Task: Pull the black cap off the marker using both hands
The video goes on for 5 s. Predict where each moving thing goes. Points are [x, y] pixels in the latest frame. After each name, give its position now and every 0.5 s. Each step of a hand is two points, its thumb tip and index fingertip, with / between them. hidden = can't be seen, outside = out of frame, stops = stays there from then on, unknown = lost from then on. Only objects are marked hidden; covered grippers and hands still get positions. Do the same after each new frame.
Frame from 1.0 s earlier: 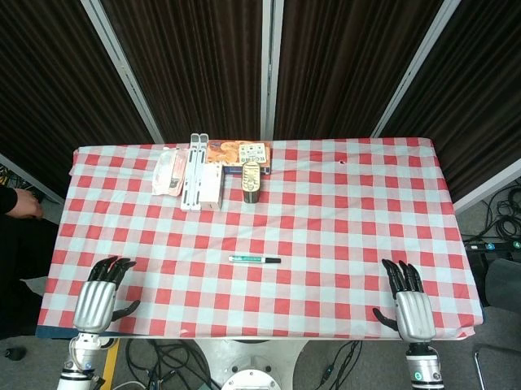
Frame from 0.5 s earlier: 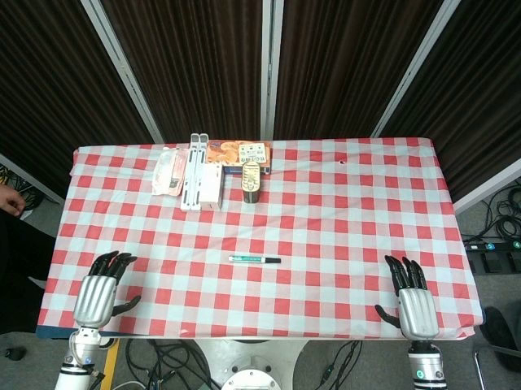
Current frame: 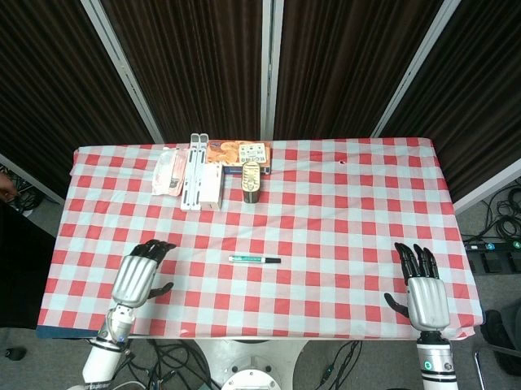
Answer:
green and white marker: [250, 259] [250, 259] [250, 259] [250, 259] [250, 259] [251, 259] [259, 257] [271, 255] [275, 256] stops
black marker cap: [273, 260] [273, 260] [273, 260] [273, 260] [273, 260] [274, 259] [282, 253] [296, 253] [300, 253] stops
left robot hand: [172, 284]/[175, 245] [224, 268]/[230, 246] [244, 266]/[252, 246] [246, 263]/[253, 248] [243, 262]/[249, 250] [244, 262]/[249, 252] [251, 262]/[257, 246] [262, 262]/[269, 245] [267, 262]/[274, 245] stops
right robot hand: [386, 294]/[396, 243] [385, 290]/[394, 239] [386, 288]/[395, 237] [385, 288]/[394, 237] [384, 289]/[393, 239] [383, 290]/[392, 239] [373, 287]/[378, 236] [334, 270]/[328, 242] [313, 262]/[309, 242] [309, 258]/[304, 245] [304, 259]/[300, 247]

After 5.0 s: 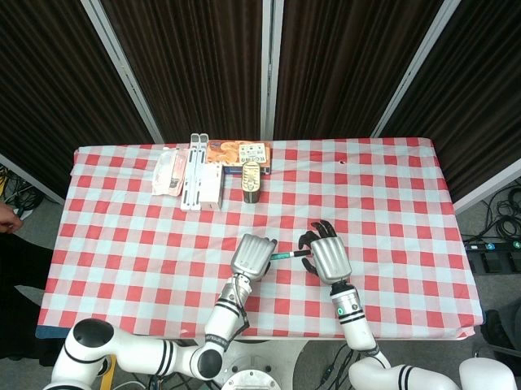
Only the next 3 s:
green and white marker: [278, 256] [278, 256] [277, 256] [273, 255] [263, 251] [249, 254] [243, 254]
black marker cap: [303, 253] [303, 252] [303, 251] [302, 252] [309, 251] [316, 258] [318, 260]
left robot hand: [269, 263]/[275, 245] [270, 263]/[275, 245] [270, 262]/[275, 244] [266, 262]/[270, 243] [254, 258]/[259, 240] [241, 258]/[245, 238] [225, 252]/[228, 226]
right robot hand: [304, 259]/[300, 247] [299, 257]/[296, 247] [299, 256]/[297, 249] [300, 256]/[300, 249] [307, 255]/[308, 247] [310, 256]/[311, 245] [326, 262]/[324, 239]

